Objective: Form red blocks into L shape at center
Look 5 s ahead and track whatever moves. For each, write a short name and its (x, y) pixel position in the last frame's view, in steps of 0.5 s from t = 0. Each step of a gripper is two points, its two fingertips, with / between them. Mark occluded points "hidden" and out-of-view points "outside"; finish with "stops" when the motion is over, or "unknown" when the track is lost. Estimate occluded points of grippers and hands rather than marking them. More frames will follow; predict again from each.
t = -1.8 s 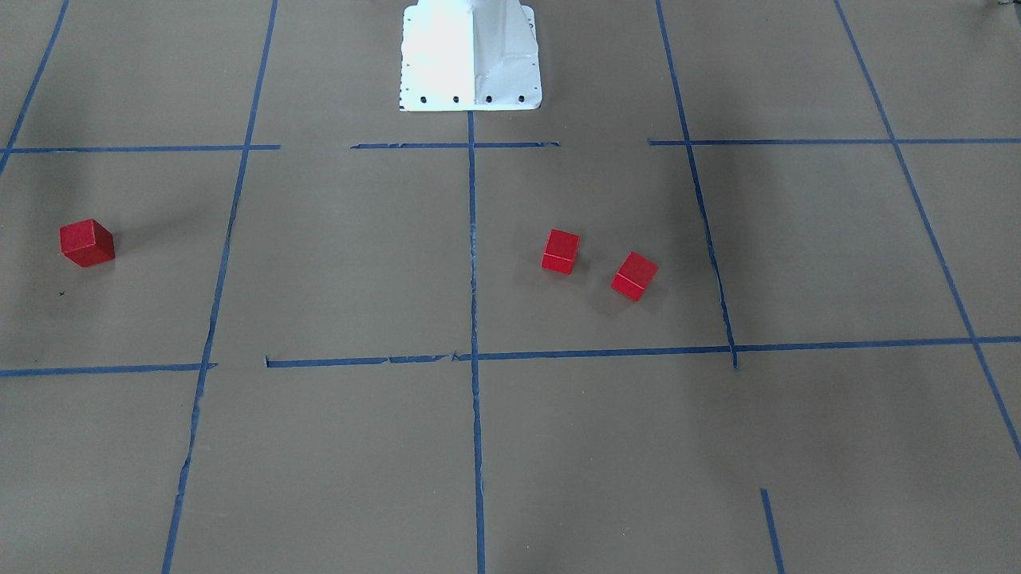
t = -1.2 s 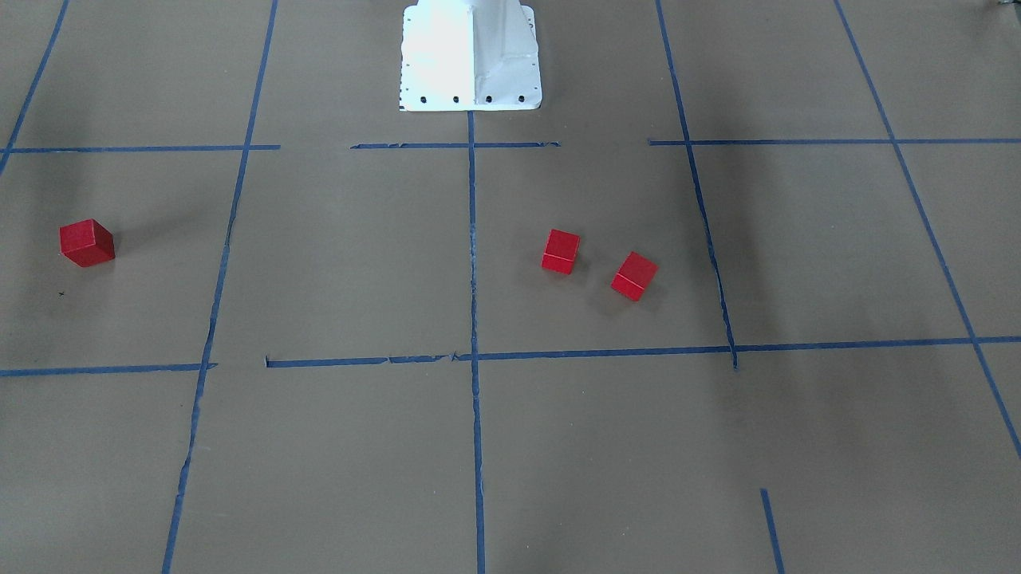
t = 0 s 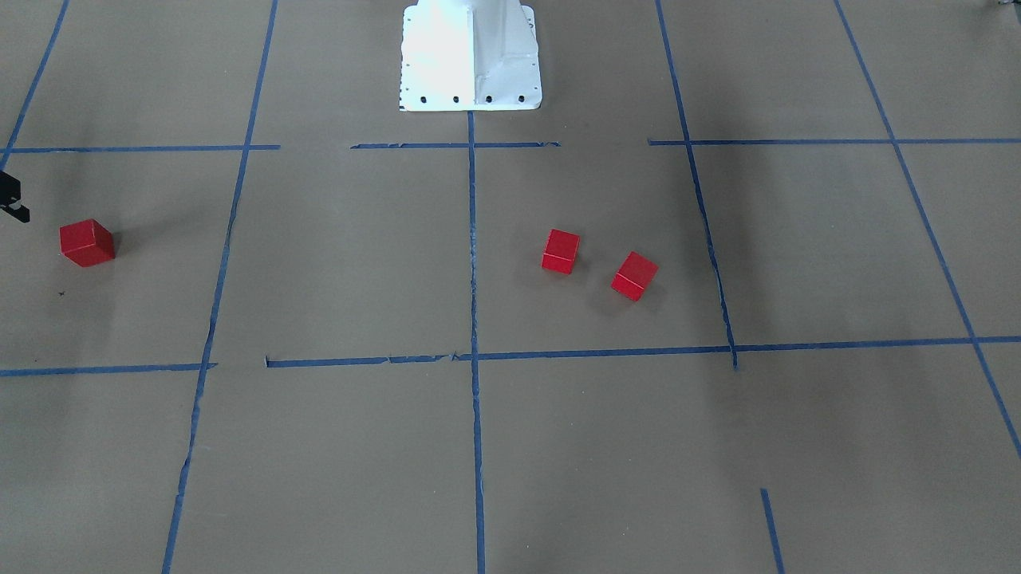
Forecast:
red block: (88, 242) (88, 242) (88, 242) (88, 242) (88, 242) (152, 232) (246, 220) (402, 204) (466, 222) stops
robot's left gripper: outside outside outside outside outside outside outside outside/(1013, 164) outside/(1000, 173) stops
robot's right gripper: (19, 218)/outside (75, 224)/(10, 244) (97, 231)/(35, 248) (105, 231)/(44, 246) (107, 237)/(57, 248) (137, 229)/(102, 239) (298, 208)/(265, 218) (416, 206)/(384, 209) (480, 227)/(448, 229) (485, 230)/(454, 232) (487, 231)/(456, 233)

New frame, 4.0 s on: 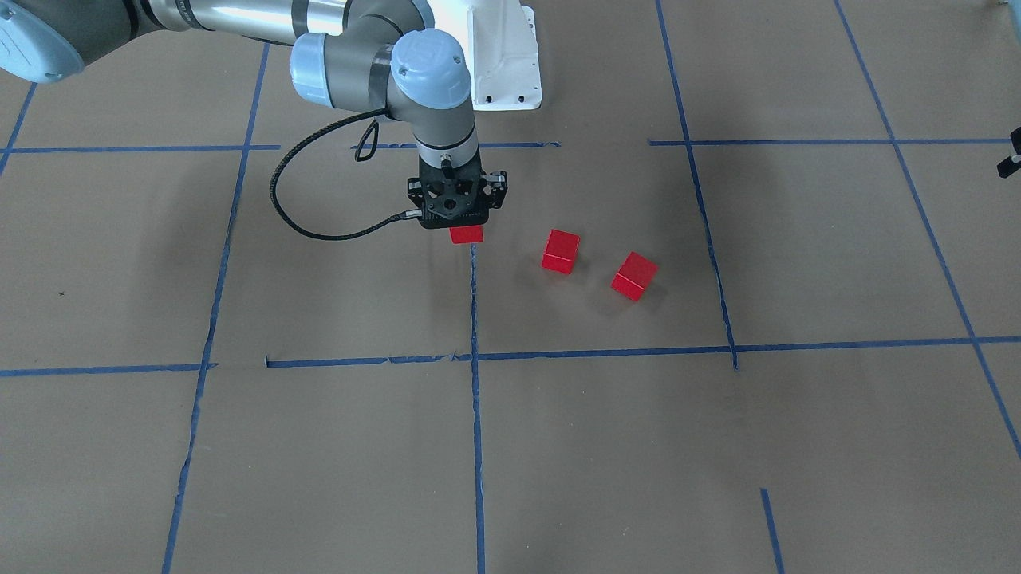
robot's left gripper: outside/(1000, 173) outside/(998, 174) outside/(998, 174) outside/(998, 173) outside/(995, 173) (948, 208)/(890, 189) (771, 211)/(716, 189) (634, 203)/(580, 183) (598, 228)/(544, 213) (593, 243)/(540, 229) (583, 265)/(533, 252)
robot's right gripper: (480, 227)/(448, 229) (485, 230)/(454, 232) (487, 231)/(456, 233) (487, 232)/(455, 234) (502, 228)/(448, 231) (483, 224)/(424, 229) (356, 221)/(293, 228) (280, 229)/(214, 237) (271, 230)/(205, 237) stops

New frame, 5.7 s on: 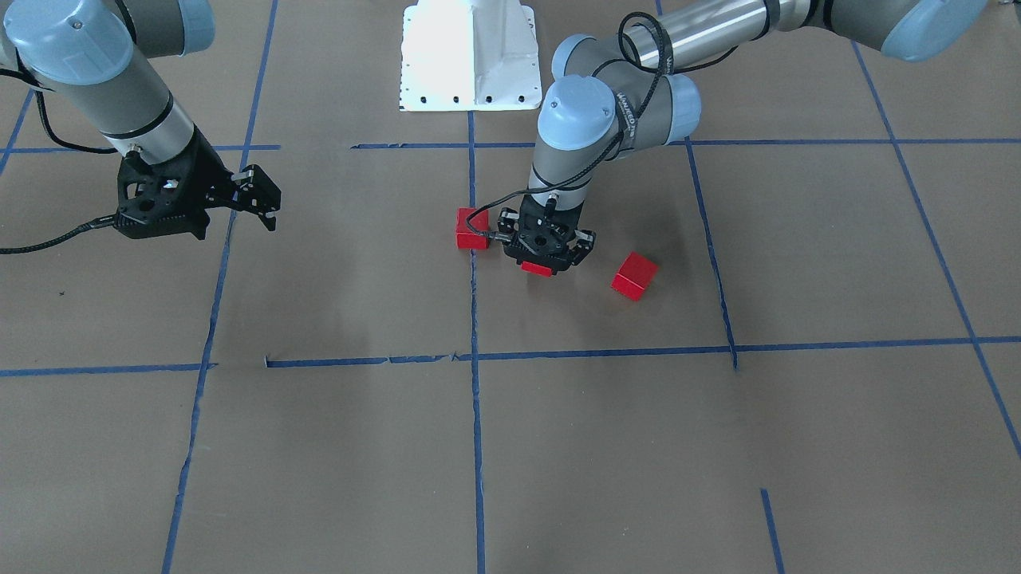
red block: (539, 255) (511, 254) (483, 254) (473, 252) stops
robot's left gripper: (552, 270)/(521, 261) (511, 284)/(479, 279) (491, 270)/(460, 266) (485, 265)/(454, 263) (484, 263)/(452, 260) (493, 262)/(444, 258) (495, 260)/(439, 255) (571, 274)/(512, 264) (669, 298)/(612, 279) (671, 298)/(619, 276) (657, 288)/(607, 265)

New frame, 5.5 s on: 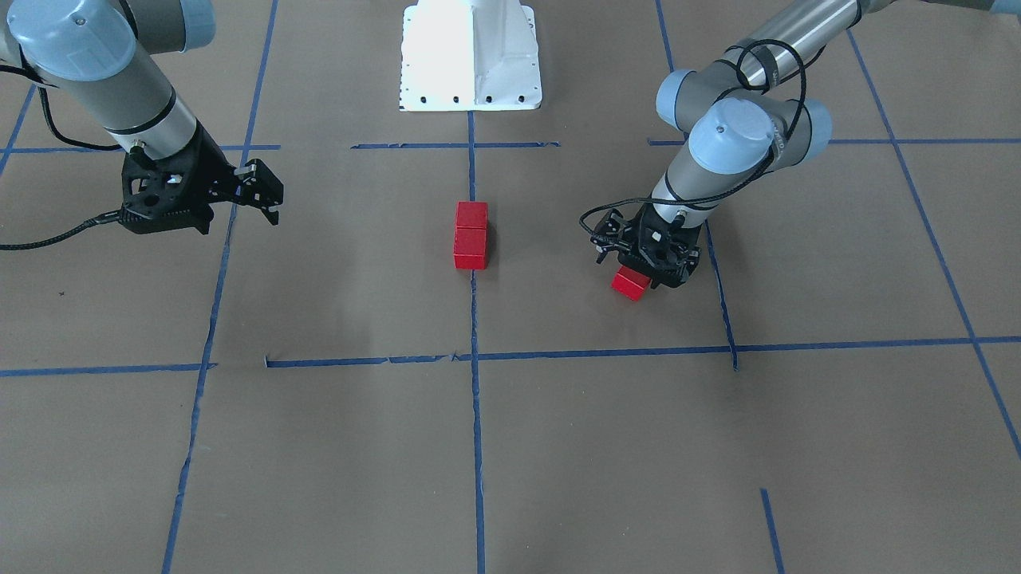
red block: (633, 276) (629, 277) (622, 282) (579, 264) (546, 249) (535, 248) (533, 254) (522, 256) (513, 256) (508, 248) (505, 246)
robot's left gripper: (649, 283)/(600, 260) (643, 287)/(609, 271) (639, 289)/(606, 279) (601, 267)/(567, 273) (551, 235)/(528, 255) (546, 234)/(536, 260) (540, 239)/(539, 267) (526, 242)/(528, 270) (517, 241)/(519, 269) (513, 233)/(515, 261) (511, 231)/(514, 260)

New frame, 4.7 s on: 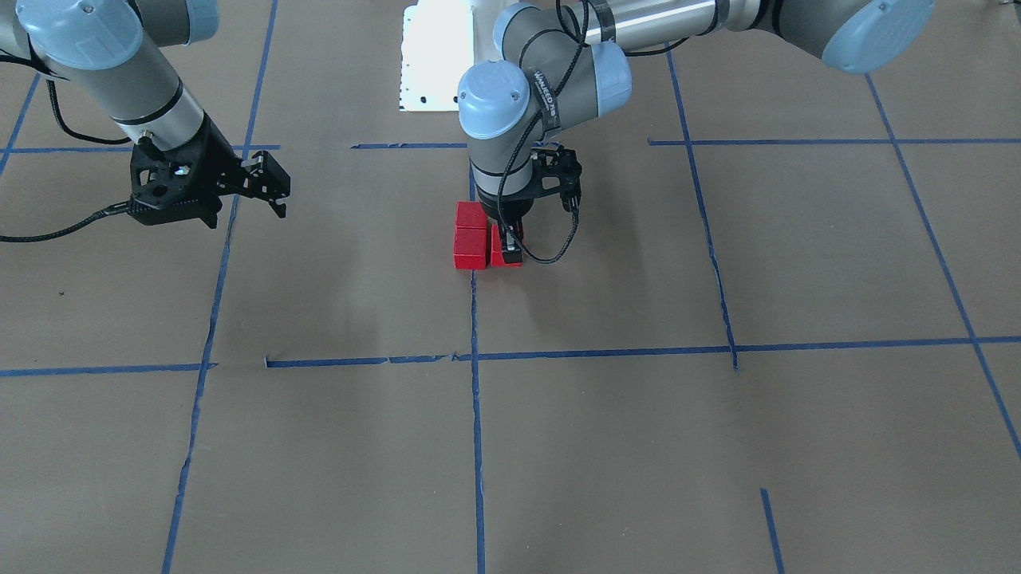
robot's left gripper: (511, 232)/(514, 260) (511, 232)/(514, 260) (510, 232)/(513, 260) (508, 231)/(511, 259) (508, 232)/(510, 260) (506, 232)/(508, 260) (503, 219)/(507, 266) (498, 211)/(495, 258) (544, 180)/(525, 226) (663, 161)/(624, 193) (810, 158)/(757, 175)
robot's right gripper: (280, 217)/(216, 226) (281, 217)/(216, 226) (281, 217)/(216, 226) (281, 217)/(216, 226) (281, 217)/(217, 226) (281, 218)/(217, 226) (281, 217)/(217, 226) (280, 215)/(216, 224) (227, 216)/(161, 222) (125, 233)/(56, 236) (22, 220)/outside

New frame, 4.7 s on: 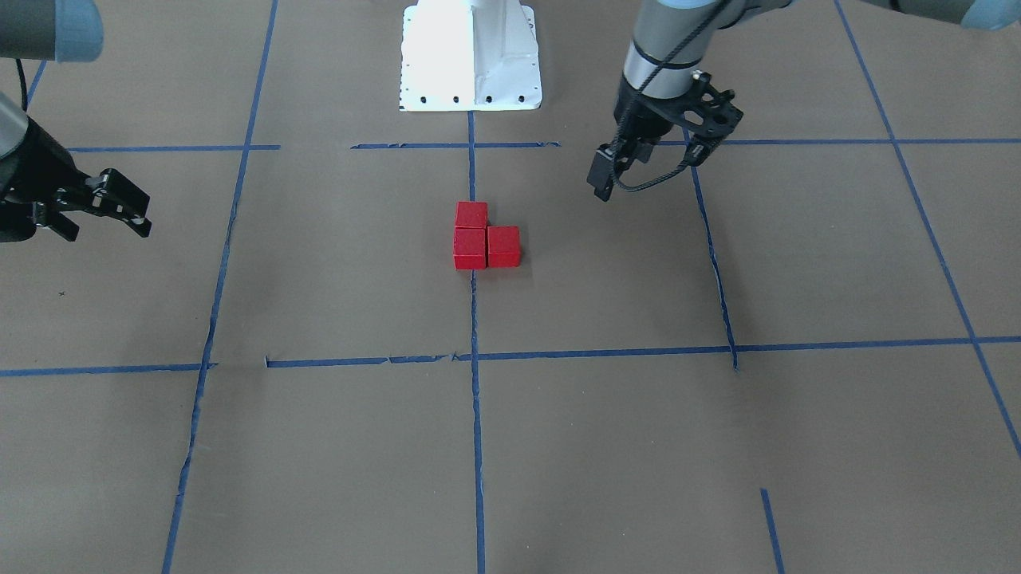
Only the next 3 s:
robot's left gripper: (709, 158)/(665, 186) (857, 161)/(799, 173) (1009, 190)/(944, 186) outside outside stops
robot's right gripper: (94, 233)/(22, 236) outside outside outside outside outside outside

